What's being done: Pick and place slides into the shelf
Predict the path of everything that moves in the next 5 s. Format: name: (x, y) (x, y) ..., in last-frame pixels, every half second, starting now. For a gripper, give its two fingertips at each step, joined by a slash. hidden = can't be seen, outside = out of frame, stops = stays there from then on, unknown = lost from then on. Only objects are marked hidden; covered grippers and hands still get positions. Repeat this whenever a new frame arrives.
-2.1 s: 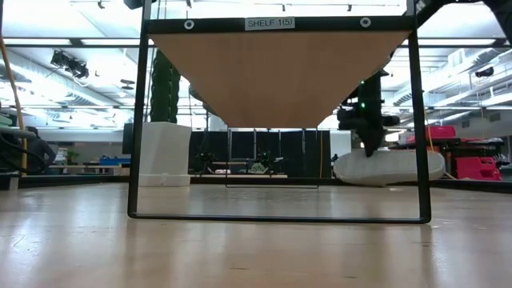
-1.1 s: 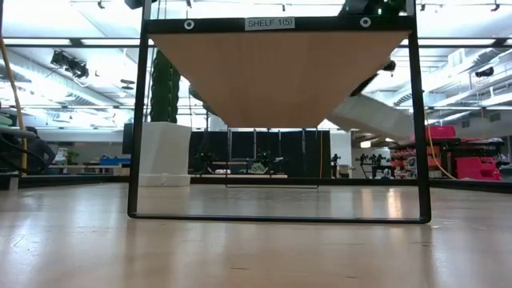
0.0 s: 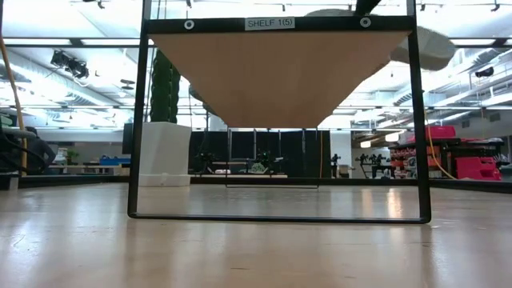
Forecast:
white slide sandal: (379, 38) hidden hidden hidden hidden hidden hidden hidden (132, 2) (110, 2) (158, 4)
robot's left gripper: (154, 3)/outside (103, 11)/(103, 6) outside outside outside outside outside outside outside outside outside
robot's right gripper: (360, 20)/(361, 21) outside outside outside outside outside outside outside outside outside outside

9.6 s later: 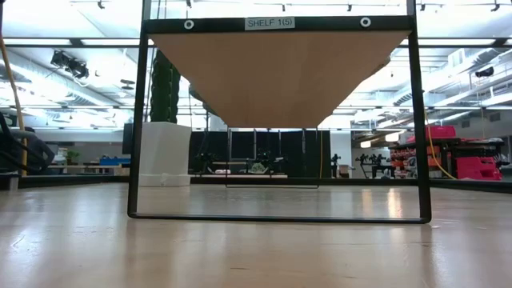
white slide sandal: hidden hidden hidden hidden hidden hidden (176, 1) (214, 2) (262, 4) stops
robot's left gripper: outside outside outside outside outside outside outside outside outside (196, 2)/(193, 4) (198, 7)/(196, 8)

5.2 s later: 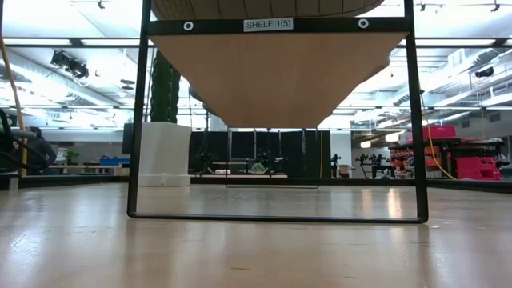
white slide sandal: (266, 6) (264, 4) (270, 8) (270, 9) (270, 11) (271, 12) (271, 12) (272, 13) (273, 13) (282, 12) (287, 12)
robot's left gripper: (198, 4)/(195, 5) outside (200, 28)/(197, 30) (204, 39)/(202, 42) (191, 30)/(188, 32) (191, 40)/(187, 42) (194, 40)/(190, 42) (194, 40)/(191, 42) (196, 41)/(194, 43) (195, 31)/(191, 31) (201, 14)/(198, 5)

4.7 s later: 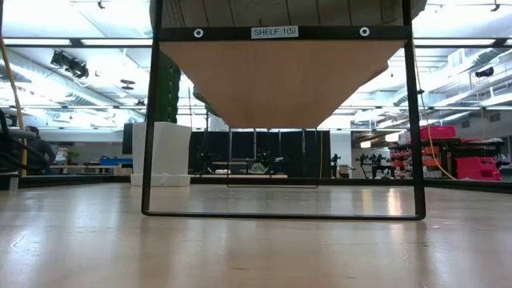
robot's left gripper: (195, 14)/(193, 9) (201, 13)/(198, 2) (206, 11)/(205, 8) (207, 27)/(207, 25) (206, 28)/(207, 19) (203, 14)/outside outside outside outside outside outside

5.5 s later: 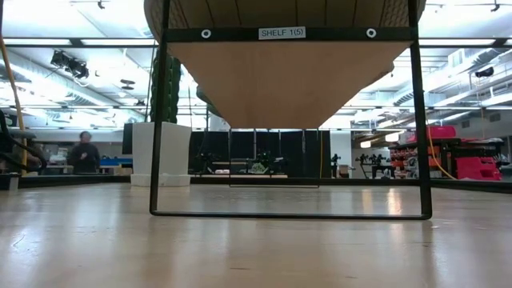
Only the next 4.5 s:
white slide sandal: (284, 15) (290, 16) (293, 19) (294, 23) (294, 27) (294, 29) stops
wooden shelf with black metal frame: (286, 105) (286, 105) (288, 107) (288, 109) (286, 111) (284, 113) stops
robot's right gripper: outside outside outside outside (393, 12)/(392, 13) (390, 19)/(390, 20) (380, 12)/(380, 13) (384, 9)/(379, 14) outside outside

